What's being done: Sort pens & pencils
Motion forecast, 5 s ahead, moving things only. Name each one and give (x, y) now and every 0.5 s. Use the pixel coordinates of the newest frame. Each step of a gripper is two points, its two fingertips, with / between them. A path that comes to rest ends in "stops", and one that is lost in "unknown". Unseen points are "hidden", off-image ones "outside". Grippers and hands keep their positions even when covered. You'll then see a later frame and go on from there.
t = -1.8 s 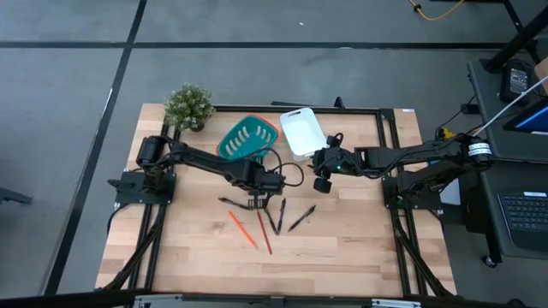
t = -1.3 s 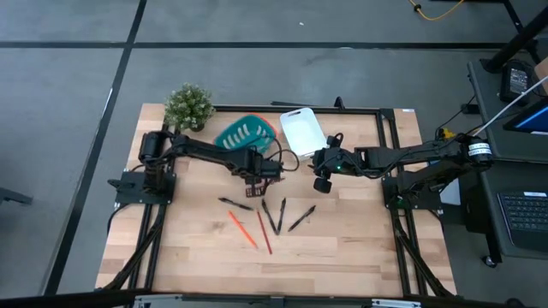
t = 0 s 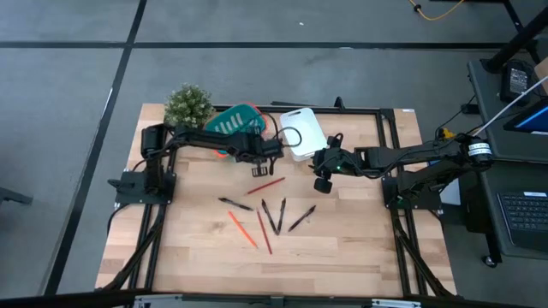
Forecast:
robot's left gripper: (261, 148)/(262, 153) (262, 178)/(262, 183) (269, 182)/(269, 188) (269, 183)/(269, 189) (268, 185)/(268, 190) (267, 186)/(268, 191) (267, 183)/(267, 189) (265, 177)/(266, 182) (263, 180)/(263, 180) (265, 182)/(265, 182) (268, 183)/(268, 184)

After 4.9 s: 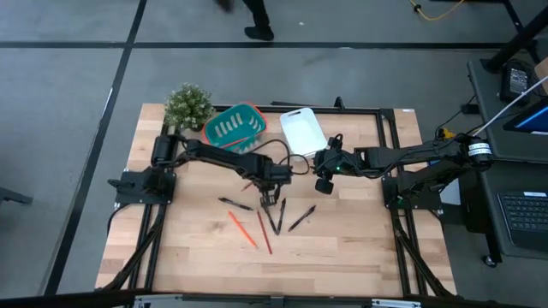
robot's left gripper: (270, 185)/(270, 185) (266, 176)/(266, 177) (265, 173)/(266, 179) (263, 169)/(265, 174) (259, 173)/(261, 178) (259, 176)/(261, 180) (260, 179)/(260, 180) (260, 180)/(260, 180) (261, 177)/(261, 177) (259, 163)/(259, 163) (257, 160)/(257, 160)

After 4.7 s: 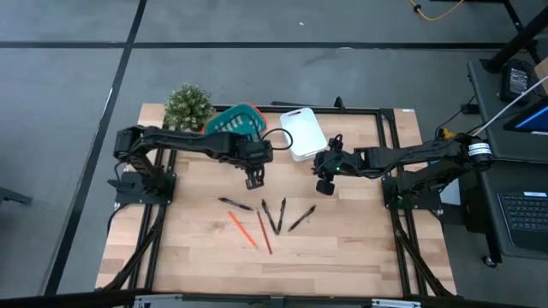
teal basket with orange rim: (235, 129) (235, 129) (235, 129) (235, 129) (235, 129) (235, 130) (235, 130) (235, 131) (235, 132) (237, 136) (239, 141)
red pencil: hidden hidden hidden hidden hidden hidden hidden hidden (243, 151) (246, 155) (250, 160)
orange pencil: hidden hidden hidden hidden hidden hidden hidden hidden (235, 142) (238, 146) (241, 152)
robot's left gripper: (259, 164)/(259, 164) (252, 159)/(252, 159) (248, 151)/(248, 151) (245, 147)/(247, 152) (243, 142)/(245, 147) (243, 144)/(245, 149) (246, 154)/(247, 156) (241, 141)/(241, 141) (239, 134)/(239, 134) (241, 138)/(241, 138) (244, 152)/(244, 152)

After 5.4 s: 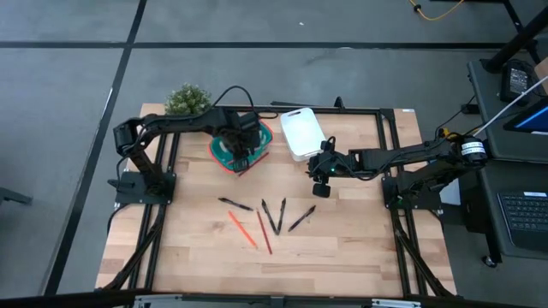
robot's left gripper: (246, 159)/(246, 159) (247, 156)/(247, 156) (241, 142)/(241, 142) (243, 134)/(243, 134) (242, 128)/(242, 128) (247, 118)/(247, 118) (247, 119)/(247, 120) (250, 128)/(250, 128) (255, 162)/(255, 162) (263, 179)/(263, 179) (265, 180)/(265, 180)

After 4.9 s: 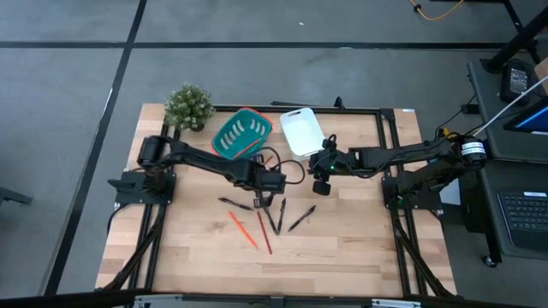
red pencil: (259, 169) (260, 169) (261, 168) hidden hidden hidden hidden (253, 157) stops
robot's left gripper: (265, 180)/(265, 180) (264, 176)/(265, 181) (265, 170)/(267, 175) (266, 167)/(266, 167) (262, 168)/(262, 168) (257, 172)/(257, 172) (260, 171)/(260, 171) (255, 162)/(255, 162) (249, 164)/(249, 164) (238, 171)/(238, 171) (228, 159)/(228, 159)

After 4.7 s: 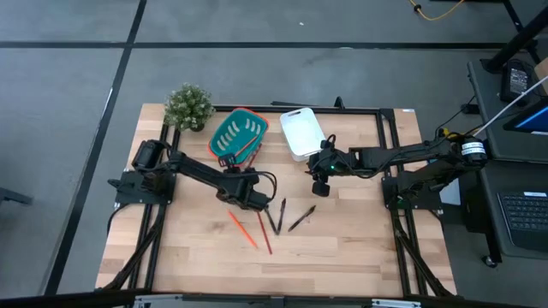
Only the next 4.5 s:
teal basket with orange rim: (239, 136) (239, 126) stops
orange pencil: (245, 146) (244, 137) stops
robot's left gripper: (234, 169)/(234, 169) (230, 153)/(230, 153) (233, 162)/(233, 162) (236, 167)/(236, 167) (238, 171)/(238, 171) (252, 175)/(252, 175) (274, 197)/(274, 197) (254, 182)/(254, 182) (240, 173)/(241, 175) (235, 165)/(237, 170)
robot's right gripper: (306, 172)/(307, 165) (306, 172)/(307, 165) (307, 173)/(308, 165) (307, 173)/(308, 166) (307, 173)/(308, 166) (307, 173)/(308, 166) (307, 173)/(308, 166) (296, 176)/(296, 168) (276, 175)/(276, 168) (265, 169)/(266, 162)

